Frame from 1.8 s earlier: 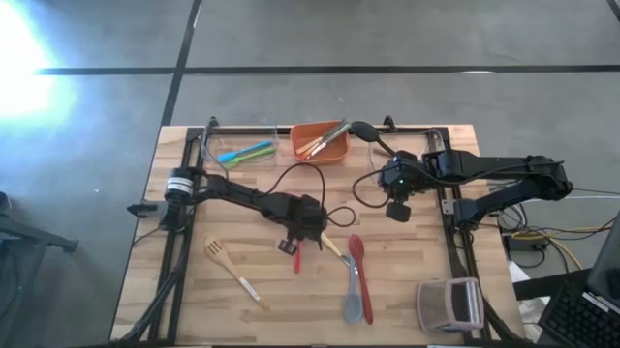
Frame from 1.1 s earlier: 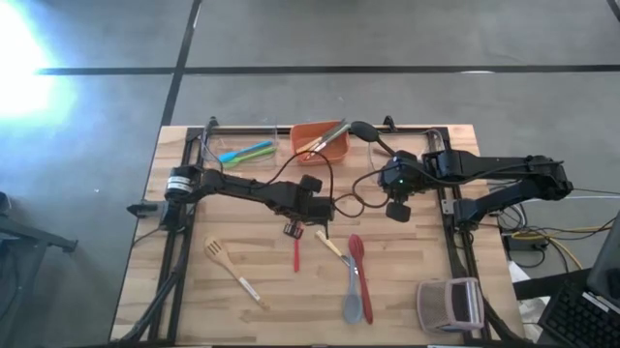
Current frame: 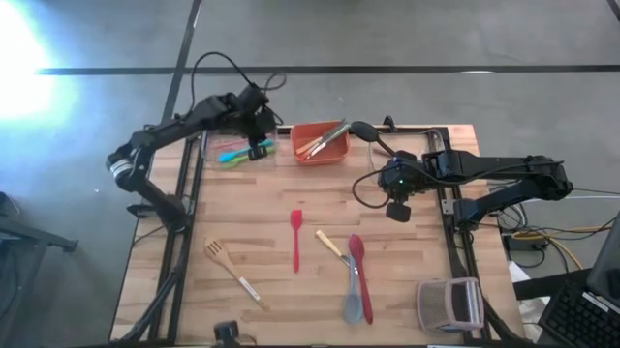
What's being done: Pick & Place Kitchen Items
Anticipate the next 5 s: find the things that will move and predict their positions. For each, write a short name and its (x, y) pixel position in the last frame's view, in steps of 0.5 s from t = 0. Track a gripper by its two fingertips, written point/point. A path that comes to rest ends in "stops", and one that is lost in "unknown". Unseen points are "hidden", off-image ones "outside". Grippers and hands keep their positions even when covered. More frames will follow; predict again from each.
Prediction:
pink silicone spatula: (235, 142) (236, 140) (239, 146) (242, 154) stops
robot's left gripper: (265, 137)/(265, 139) (263, 132)/(264, 134) (267, 137)/(268, 139) (267, 146)/(268, 148) (264, 144)/(266, 149) (257, 136)/(261, 144) (243, 112)/(250, 122) (255, 137)/(258, 149) (281, 193)/(282, 206) (275, 200)/(276, 212) (274, 199)/(276, 212)
robot's right gripper: (383, 191)/(384, 190) (384, 191)/(384, 190) (385, 192)/(385, 190) (387, 193)/(387, 191) (387, 193)/(387, 191) (386, 192)/(387, 191) (385, 190)/(385, 188) (383, 189)/(383, 188) (382, 195)/(383, 194) (376, 221)/(377, 219) (361, 249)/(362, 247)

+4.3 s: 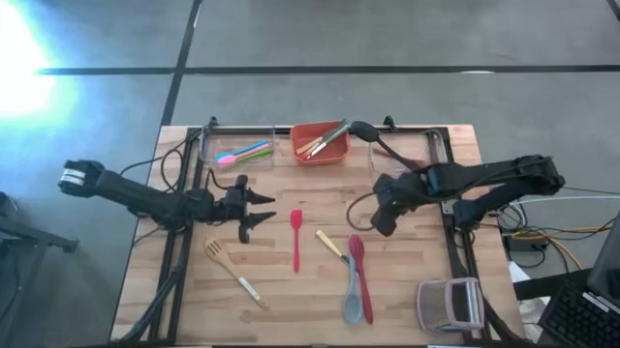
cream-handled knife: (338, 253) (338, 253) (338, 253) (338, 253) (338, 253) (339, 253) (348, 250) (347, 248) (341, 247) (338, 235) (333, 199)
grey silicone spoon: (352, 291) (352, 291) (352, 291) (352, 291) (352, 291) (352, 291) (356, 283) (356, 281) (355, 280) (352, 272) (350, 256)
robot's right gripper: (379, 209)/(380, 208) (366, 241)/(367, 240) (348, 257)/(352, 252) (324, 246)/(330, 236) (319, 242)/(325, 231) (318, 237)/(323, 228) (321, 235)/(323, 232) (318, 236)/(319, 233) (312, 235)/(313, 232) (306, 217)/(308, 214) (308, 177)/(310, 174)

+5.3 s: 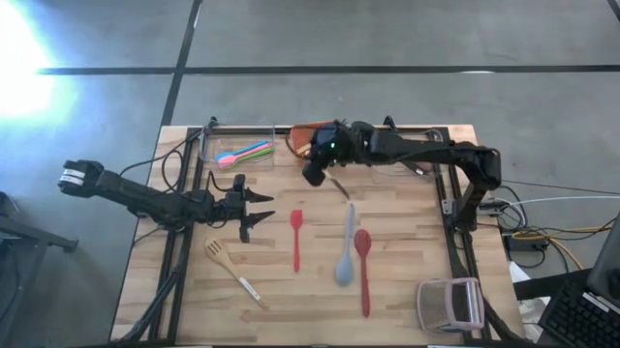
cream-handled knife: (332, 179) (321, 137) (324, 132) (323, 132) (319, 135) (317, 137) (313, 132) (305, 130) (313, 124) (322, 126) (323, 133)
robot's right gripper: (306, 156)/(308, 153) (299, 111)/(301, 108) (300, 113)/(302, 110) (302, 112)/(304, 110) (297, 122)/(299, 120) (294, 127)/(296, 124) (290, 116)/(292, 114) (283, 98)/(284, 95) (307, 95)/(309, 94) (331, 103)/(333, 102) (328, 109)/(330, 109)

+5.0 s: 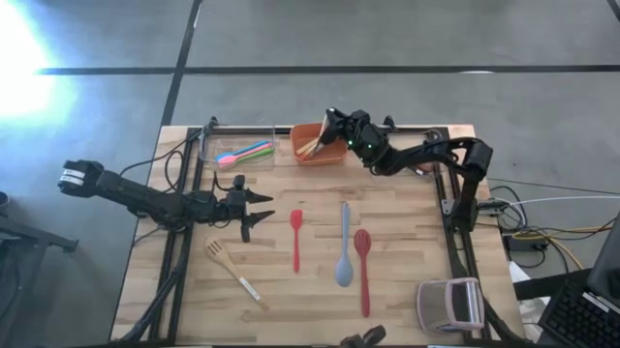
cream-handled knife: (323, 133) (327, 138) (339, 136) (341, 143) stops
orange plastic container: (319, 143) (319, 143) (320, 143) (325, 152) (329, 158) stops
wooden-handled knife: (320, 138) (320, 138) (320, 138) (326, 148) (329, 155) stops
green-handled knife: (326, 141) (326, 141) (326, 141) (332, 151) (335, 157) stops
robot's right gripper: (328, 109)/(330, 109) (331, 115)/(334, 115) (337, 114)/(340, 113) (339, 118)/(345, 117) (337, 112)/(343, 111) (328, 106)/(329, 105) (325, 117)/(325, 117) (333, 128)/(333, 128) (346, 126)/(346, 126) (348, 112)/(348, 112) (353, 121)/(353, 121)

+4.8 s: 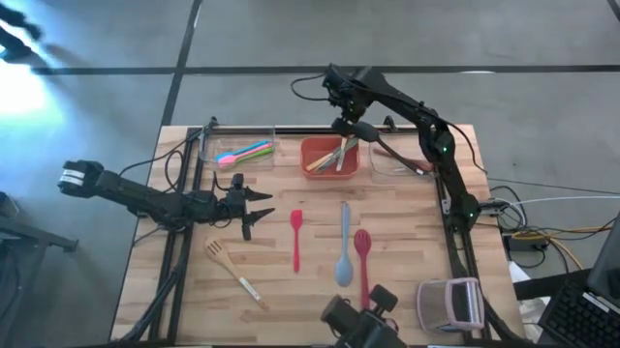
robot's right gripper: (352, 118)/(352, 118) (350, 117)/(350, 117) (349, 123)/(349, 123) (357, 113)/(357, 113) (358, 160)/(358, 160) (376, 217)/(376, 217) (366, 257)/(366, 257) (361, 265)/(366, 262) (362, 274)/(375, 269) (357, 295)/(369, 290) (359, 309)/(371, 302)

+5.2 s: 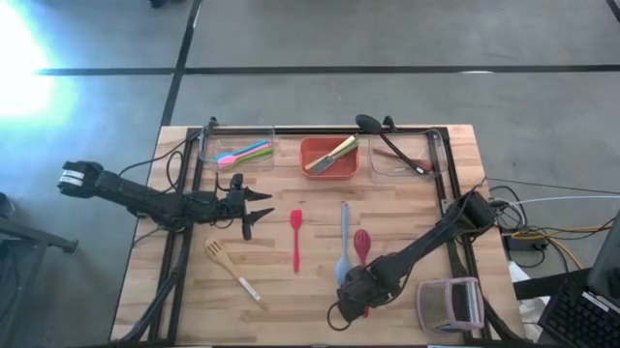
dark red slotted spoon: (363, 267) (364, 267) (363, 268) (366, 259) (370, 249) (380, 225) (390, 181) (395, 144) (396, 129) (392, 127) (397, 141)
robot's right gripper: (358, 305)/(369, 299) (361, 286)/(371, 280) (368, 285)/(372, 281) (371, 279)/(373, 278) (379, 265)/(381, 264) (384, 248)/(386, 247) (397, 199)/(400, 198) (411, 153)/(414, 151) (411, 138)/(413, 136) (401, 139)/(403, 137) (404, 150)/(406, 149)

